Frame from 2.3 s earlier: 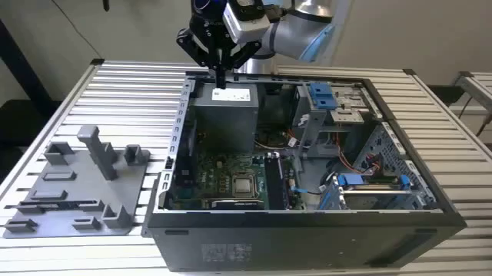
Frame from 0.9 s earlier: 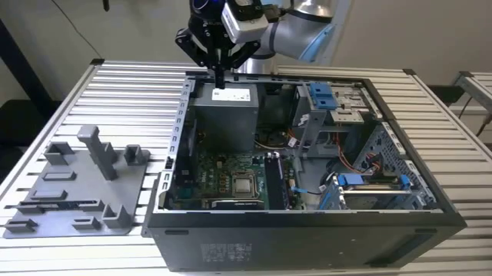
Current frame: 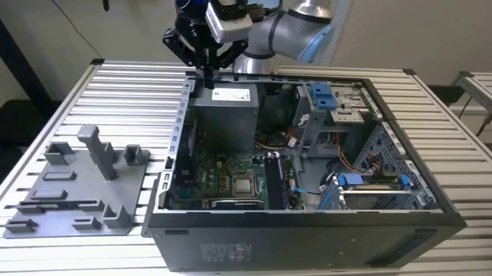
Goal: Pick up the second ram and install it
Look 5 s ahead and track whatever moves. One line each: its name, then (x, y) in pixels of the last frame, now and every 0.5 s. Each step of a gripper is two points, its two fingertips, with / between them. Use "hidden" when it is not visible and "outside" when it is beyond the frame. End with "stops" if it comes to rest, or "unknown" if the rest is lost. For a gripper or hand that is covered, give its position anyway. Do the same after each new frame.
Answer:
gripper: (208, 85)/(208, 85) (202, 85)/(202, 85) (195, 85)/(195, 85) (188, 85)/(188, 85) (182, 85)/(182, 85) (176, 85)/(176, 85) (167, 85)/(167, 85) (158, 85)/(158, 85) (150, 85)/(149, 85) (142, 85)/(142, 85) (135, 85)/(134, 85)

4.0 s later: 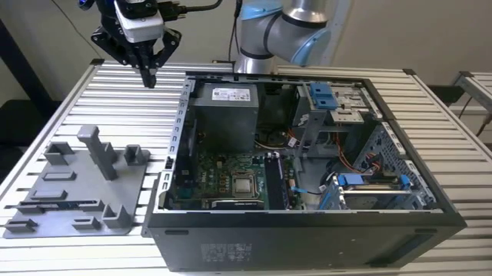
gripper: (150, 85)/(149, 85) (142, 85)/(142, 85) (135, 85)/(134, 85) (126, 85)/(125, 85) (116, 85)/(116, 85) (106, 85)/(106, 85) (96, 85)/(96, 85) (88, 85)/(88, 85) (85, 86)/(85, 86) (77, 86)/(76, 86) (68, 86)/(68, 86)

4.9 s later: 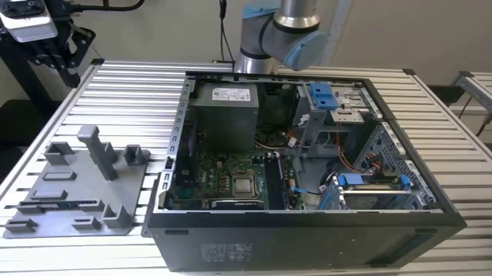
gripper: (70, 86)/(69, 86) (61, 86)/(60, 86) (52, 86)/(51, 86) (44, 87)/(43, 87) (43, 87)/(42, 87) (41, 87)/(41, 87) (37, 91)/(36, 91) (34, 95)/(33, 95) (30, 100)/(29, 100) (24, 108)/(24, 108) (18, 116)/(18, 116)

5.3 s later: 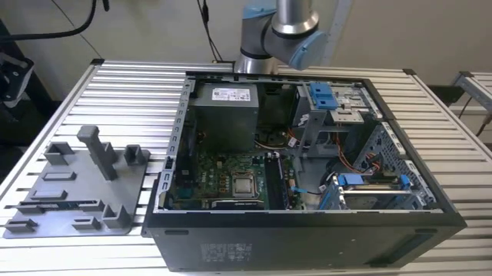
gripper: (14, 121)/(14, 121) (11, 126)/(10, 126) (11, 126)/(10, 126) (11, 126)/(10, 126) (11, 127)/(10, 127) (10, 127)/(10, 127) (9, 127)/(9, 127) stops

